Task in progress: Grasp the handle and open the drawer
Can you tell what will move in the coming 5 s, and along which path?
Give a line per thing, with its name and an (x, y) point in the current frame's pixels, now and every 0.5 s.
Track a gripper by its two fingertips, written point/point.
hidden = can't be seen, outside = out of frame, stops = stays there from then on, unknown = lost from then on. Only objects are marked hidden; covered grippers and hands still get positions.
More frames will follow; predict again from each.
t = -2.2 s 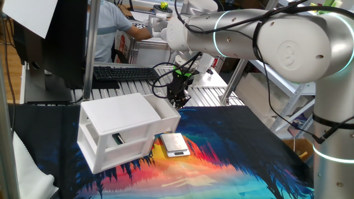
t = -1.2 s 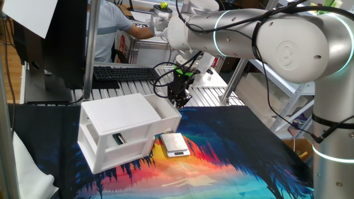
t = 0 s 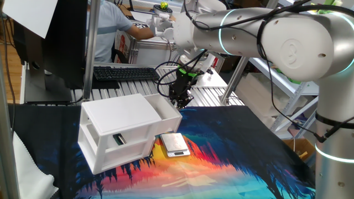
gripper: (172, 108)/(176, 111) (169, 106)/(173, 109) (169, 106)/(173, 110) (169, 105)/(174, 110) (166, 100)/(178, 112) (166, 99)/(179, 112) (166, 99)/(179, 112) (167, 102)/(177, 112) (168, 104)/(176, 112) stops

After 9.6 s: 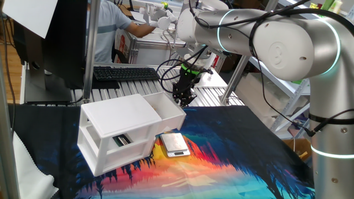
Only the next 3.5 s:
gripper: (176, 107)/(179, 109) (176, 107)/(180, 110) (177, 107)/(180, 110) (175, 104)/(183, 111) (174, 99)/(189, 109) (175, 100)/(189, 107) (178, 102)/(187, 105) (179, 102)/(185, 104)

